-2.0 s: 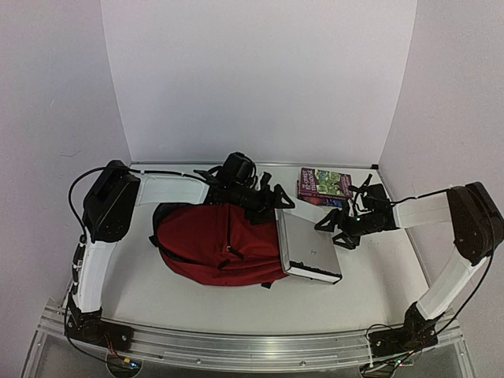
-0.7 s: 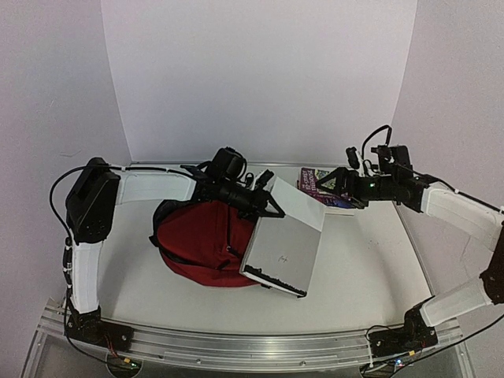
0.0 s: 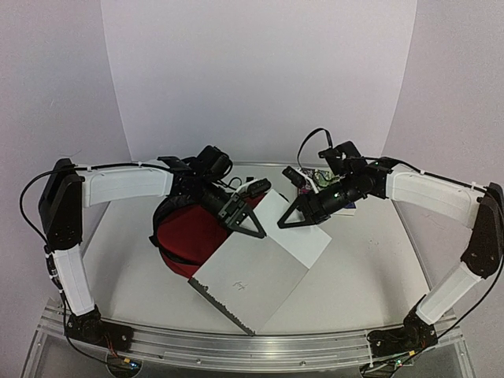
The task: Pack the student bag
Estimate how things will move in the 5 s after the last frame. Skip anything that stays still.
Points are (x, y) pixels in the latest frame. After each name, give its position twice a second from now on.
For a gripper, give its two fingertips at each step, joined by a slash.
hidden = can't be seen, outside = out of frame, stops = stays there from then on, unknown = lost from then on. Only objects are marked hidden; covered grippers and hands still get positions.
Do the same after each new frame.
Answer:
large grey and white book: (259, 261) (256, 233) (253, 199) (250, 166) (247, 172) (196, 159) (147, 153) (143, 163) (141, 175) (148, 169) (148, 179)
robot's left gripper: (262, 237)/(264, 235) (235, 215)/(245, 211) (190, 191)/(204, 180) (200, 178)/(200, 168) (201, 172)/(200, 169) (168, 164)/(169, 160) (115, 157)/(117, 153) (112, 166)/(114, 162) (113, 176)/(115, 172) (110, 159)/(112, 154) (118, 188)/(119, 184)
robot's right gripper: (280, 224)/(287, 224) (277, 216)/(277, 216) (292, 168)/(292, 169) (295, 151)/(295, 152) (291, 154)/(291, 161) (281, 173)/(298, 184) (190, 224)/(218, 215) (173, 249)/(194, 235) (183, 244)/(183, 244) (221, 211)/(221, 211) (229, 194)/(229, 194)

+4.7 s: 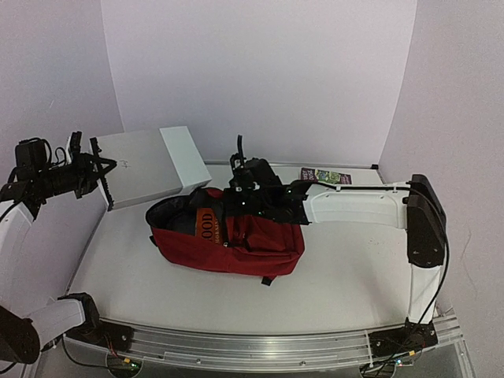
large grey and white book: (150, 166) (147, 186) (154, 206) (165, 218) (168, 228) (169, 232) (178, 229) (199, 222) (222, 219) (228, 222) (227, 225)
red backpack: (228, 233) (231, 230) (238, 223) (241, 222) (241, 223) (241, 223) (241, 227) (241, 230) (242, 229) (252, 231) (253, 231)
orange book with black lettering: (226, 231) (227, 227) (236, 222) (238, 220) (239, 220) (239, 220) (239, 222) hidden hidden hidden hidden
robot's left gripper: (113, 168)/(114, 163) (115, 190)/(117, 185) (115, 205)/(117, 200) (129, 217)/(130, 212) (132, 229)/(133, 223) (133, 235)/(133, 229) (140, 227)/(140, 222) (164, 218)/(165, 215) (202, 212)/(203, 209) (194, 223)/(209, 212) (173, 222)/(194, 210)
robot's right gripper: (228, 198)/(228, 198) (235, 190)/(235, 190) (250, 180)/(250, 180) (243, 183)/(243, 183) (243, 185)/(243, 185) (243, 184)/(243, 184) (218, 200)/(218, 200) (215, 204)/(215, 204) (217, 204)/(217, 204) (222, 204)/(222, 204) (223, 204)/(223, 204)

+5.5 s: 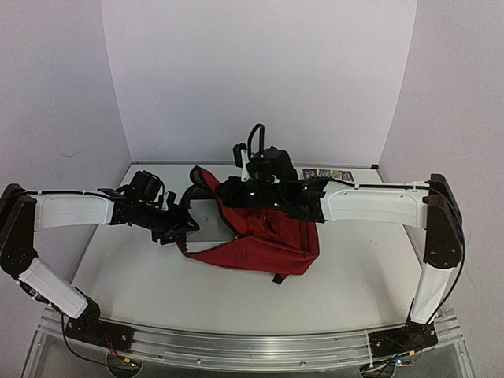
large grey and white book: (231, 225) (243, 224) (249, 226) (250, 225) (254, 220) (258, 215) (260, 213) (262, 228) (262, 231) hidden hidden
red backpack: (251, 226) (246, 225) (243, 226) (244, 223) (246, 216) (248, 208) (251, 209) (250, 229) (250, 233) stops
robot's left gripper: (184, 237)/(198, 228) (200, 218)/(210, 212) (210, 219)/(222, 212) (174, 204)/(201, 195) (170, 220)/(182, 216) (176, 177)/(176, 177) (173, 193)/(174, 193) (154, 237)/(165, 228) (143, 216)/(165, 197) (141, 215)/(164, 195) (137, 215)/(158, 193)
robot's right gripper: (217, 191)/(217, 191) (210, 186)/(210, 186) (211, 184)/(211, 184) (226, 182)/(226, 182) (227, 183)/(227, 183) (266, 167)/(266, 167) (284, 166)/(284, 166) (287, 207)/(289, 208) (314, 175)/(340, 186) (345, 174)/(367, 184) (341, 179)/(356, 187)

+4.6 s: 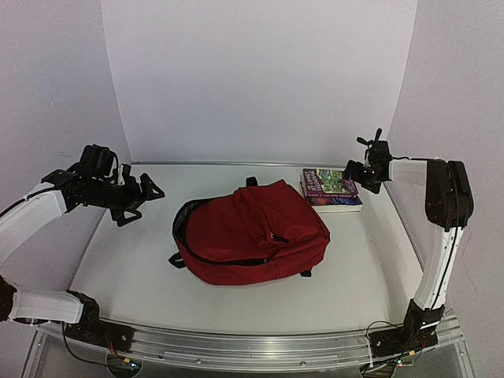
purple Treehouse book: (329, 183) (329, 183) (329, 179) (349, 167) (326, 147) (292, 143) (276, 147) (260, 151) (220, 157) (172, 164) (163, 170)
robot's left gripper: (141, 215)/(163, 195) (136, 216)/(158, 194) (134, 220)/(156, 198) (138, 215)/(157, 195) (188, 189)/(206, 174) (222, 165)/(235, 152) (231, 155)/(240, 141) (233, 152)/(236, 147) (210, 158)/(212, 154) (148, 162)/(151, 157) (144, 178)/(146, 174)
robot's right gripper: (345, 175)/(366, 185) (341, 179)/(354, 186) (350, 177)/(351, 178) (373, 166)/(375, 168) (359, 135)/(361, 137) (306, 130)/(308, 132) (296, 130)/(298, 132) (287, 136)/(291, 140) (287, 138)/(308, 144) (219, 203)/(247, 186) (191, 260)/(212, 233)

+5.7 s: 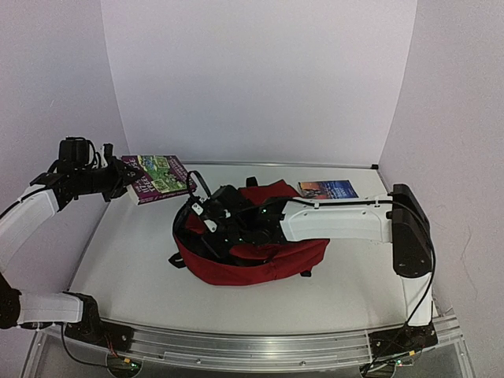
large grey and white book: hidden hidden (258, 225) (258, 224) hidden hidden hidden hidden (270, 226) hidden hidden
red backpack: (251, 235) (252, 228) (252, 223) (251, 222) (250, 222) (250, 222) (252, 221) (261, 219) (261, 225) stops
purple Treehouse book: (158, 178) (171, 199) (187, 217) (209, 217) (226, 218) (241, 217) (256, 214) (269, 214) (268, 220) stops
robot's left gripper: (139, 178)/(142, 174) (135, 174)/(138, 169) (171, 219)/(173, 214) (196, 212)/(198, 207) (217, 215)/(227, 203) (191, 227)/(210, 215) (228, 229)/(235, 223) (239, 222)/(248, 216) (174, 208)/(194, 192) (151, 211)/(174, 192) (149, 213)/(172, 194)
robot's right gripper: (210, 236)/(211, 234) (262, 177)/(262, 177) (258, 169)/(258, 169) (244, 174)/(244, 174) (242, 173)/(242, 173) (242, 173)/(242, 173) (242, 173)/(242, 173) (247, 174)/(247, 174) (239, 197)/(250, 196) (293, 151)/(321, 159) (351, 188)/(369, 201)

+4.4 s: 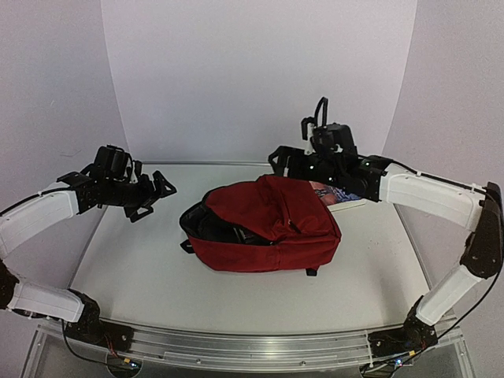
blue Jane Eyre book: (335, 194) (335, 194) (335, 194) (335, 194) (334, 193) (334, 193) (339, 188) (327, 175) (299, 158) (282, 212) (277, 288)
robot's left gripper: (152, 209)/(175, 190) (150, 213)/(173, 193) (146, 214)/(168, 194) (144, 214)/(167, 195) (144, 214)/(167, 194) (143, 214)/(166, 194) (140, 212)/(163, 191) (145, 196)/(167, 179) (178, 175)/(195, 162) (222, 170)/(235, 162) (227, 188)/(241, 178)
robot's right gripper: (272, 160)/(301, 165) (345, 181)/(364, 193) (358, 196)/(373, 207) (357, 193)/(366, 201) (358, 183)/(365, 190) (357, 189)/(363, 195) (361, 184)/(361, 184) (360, 143)/(361, 144) (329, 115)/(329, 115) (290, 97)/(290, 97) (276, 137)/(278, 138)

